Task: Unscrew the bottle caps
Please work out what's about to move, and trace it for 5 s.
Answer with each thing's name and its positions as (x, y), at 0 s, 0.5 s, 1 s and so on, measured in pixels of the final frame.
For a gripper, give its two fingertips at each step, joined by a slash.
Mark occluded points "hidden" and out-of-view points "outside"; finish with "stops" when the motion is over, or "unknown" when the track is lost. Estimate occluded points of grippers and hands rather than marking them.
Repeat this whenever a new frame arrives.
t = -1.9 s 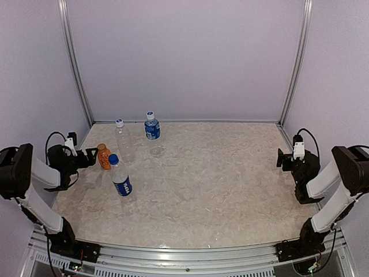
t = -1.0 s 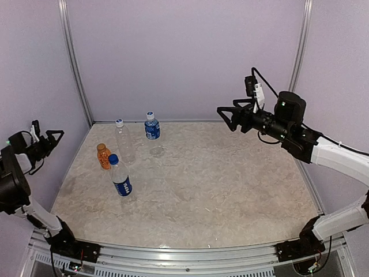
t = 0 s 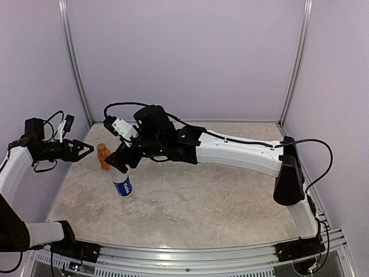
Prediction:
clear Pepsi bottle: (122, 182) (120, 182) (124, 158) (121, 146) (118, 144) (117, 138) (119, 131) (119, 130) (108, 164) (106, 174) (116, 153)
blue bottle cap: (114, 159) (113, 158) (131, 127) (135, 112) (134, 108) (142, 114) (150, 120) (151, 124) (140, 155) (139, 162) (147, 142)
robot's left gripper: (83, 147)/(93, 148) (84, 146)/(94, 148) (88, 128)/(92, 140) (109, 138)/(109, 158) (122, 152)/(121, 164) (115, 139)/(119, 151) (113, 122)/(118, 135) (113, 122)/(117, 134) (109, 158)/(109, 171) (107, 180)/(104, 192) (116, 155)/(117, 166)
robot's right gripper: (106, 162)/(121, 142) (110, 162)/(113, 158) (127, 146)/(131, 141) (130, 113)/(134, 108) (129, 111)/(133, 107) (133, 126)/(152, 113) (146, 119)/(158, 116) (148, 124)/(152, 123) (135, 152)/(137, 144) (140, 177)/(137, 165) (143, 152)/(158, 117)

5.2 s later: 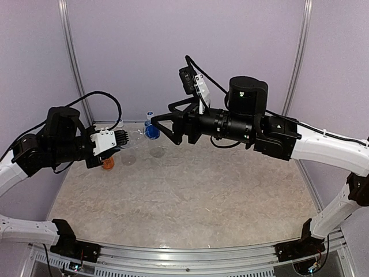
clear Pepsi bottle: (121, 143) (120, 141) (119, 140) (119, 141) (107, 168) (106, 172) (111, 161) (114, 152) (116, 147) (109, 166) (108, 184)
blue bottle cap: (150, 132) (151, 131) (151, 130) (152, 132) (137, 168) (137, 171) hidden hidden (148, 135) hidden (141, 186)
robot's left gripper: (116, 140)/(118, 150) (116, 138)/(118, 147) (116, 137)/(118, 146) (116, 138)/(118, 147) (108, 167)/(108, 177) (110, 175)/(109, 185) (115, 147)/(117, 156) (114, 140)/(117, 148) (114, 140)/(117, 149) (111, 156)/(112, 165) (109, 187)/(107, 195)
robot's right gripper: (153, 120)/(169, 108) (146, 128)/(154, 126) (148, 130)/(152, 129) (149, 134)/(153, 133) (133, 171)/(135, 161) (141, 196)/(141, 158) (151, 128)/(174, 109) (145, 138)/(153, 134) (146, 137)/(151, 134) (140, 153)/(144, 146) (146, 189)/(142, 180)

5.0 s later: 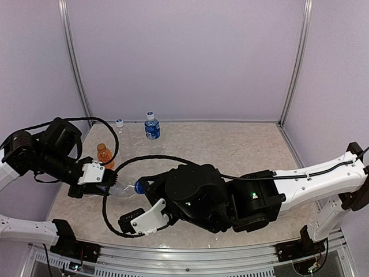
clear Pepsi bottle: (108, 185) (109, 182) (111, 174) (113, 163) (115, 152) (113, 161) (109, 177) (108, 176) (112, 154) (112, 151) (111, 146)
blue bottle cap: (141, 186) (142, 179) (143, 168) (146, 155) (148, 143) (145, 155) (146, 169) (161, 163) hidden (253, 181) (253, 181)
robot's left gripper: (109, 187)/(107, 195) (109, 187)/(107, 195) (114, 169)/(114, 176) (116, 151)/(117, 158) (116, 150)/(117, 158) (115, 151)/(117, 158) (110, 187)/(108, 194) (108, 183)/(107, 190) (111, 158)/(112, 165) (112, 157)/(113, 164) (112, 152)/(113, 159)
robot's right gripper: (146, 189)/(142, 180) (146, 188)/(137, 173) (145, 176)/(155, 132) (146, 133)/(164, 126) (143, 135)/(153, 133) (146, 139)/(149, 138) (148, 190)/(148, 181) (194, 125)/(198, 119) (253, 175)/(258, 174) (241, 181)/(261, 178) (180, 129)/(192, 104)

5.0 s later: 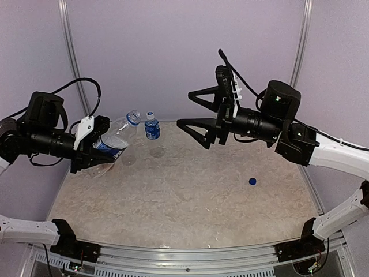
clear Pepsi bottle: (111, 145) (112, 145) (120, 146) (149, 144) (248, 122) (256, 136) stops
robot's left gripper: (112, 152)/(113, 159) (113, 153)/(114, 160) (112, 153)/(113, 160) (105, 134)/(112, 162) (87, 139)/(99, 158) (88, 139)/(101, 157) (89, 139)/(102, 157) (74, 114)/(90, 127) (82, 136)/(96, 138) (92, 141)/(106, 145) (95, 146)/(107, 149)
robot's right gripper: (178, 124)/(189, 97) (123, 126)/(129, 102) (122, 117)/(124, 112) (151, 114)/(155, 110) (259, 98)/(265, 97) (256, 114)/(262, 113) (247, 117)/(266, 114) (247, 97)/(268, 93) (220, 95)/(243, 88) (213, 109)/(236, 101) (217, 115)/(239, 106)

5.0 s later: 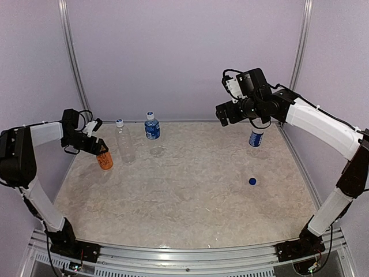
small orange bottle: (104, 158) (103, 159) (95, 110) (114, 116) (126, 120) (128, 116) (126, 108) (124, 104) (122, 105) (122, 112) (122, 116)
robot's left gripper: (95, 147)/(108, 150) (98, 149)/(103, 151) (83, 96)/(88, 103) (118, 107)/(119, 118) (115, 102)/(115, 113) (96, 109)/(100, 136) (121, 107)/(121, 128) (124, 100)/(125, 120) (125, 103)/(125, 118) (121, 108)/(125, 123) (120, 110)/(127, 126)
robot's right gripper: (217, 115)/(239, 106) (218, 120)/(240, 111) (176, 137)/(193, 111) (127, 141)/(140, 109) (122, 140)/(128, 123) (124, 136)/(131, 119) (117, 132)/(125, 115) (115, 128)/(124, 111) (114, 129)/(122, 111) (136, 130)/(153, 106) (124, 108)/(146, 93)

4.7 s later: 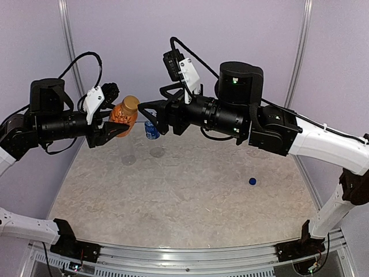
small orange bottle: (123, 116) (121, 116) (125, 124) (124, 123) (123, 120) (124, 119) (125, 115) (125, 114) (121, 126) (113, 152) (116, 153)
robot's left gripper: (120, 110)/(127, 126) (120, 110)/(127, 126) (119, 108)/(130, 132) (118, 113)/(129, 141) (122, 115)/(130, 139) (123, 118)/(128, 136) (122, 107)/(128, 126) (121, 103)/(127, 122) (115, 121)/(118, 142) (111, 165)/(105, 186) (115, 150)/(113, 172)
robot's right gripper: (139, 108)/(160, 92) (120, 107)/(136, 97) (125, 109)/(134, 103) (131, 116)/(138, 112) (130, 108)/(137, 105) (131, 108)/(139, 105) (142, 106)/(158, 103) (137, 111)/(145, 109) (129, 131)/(133, 125) (125, 178)/(123, 164) (145, 167)/(157, 125)

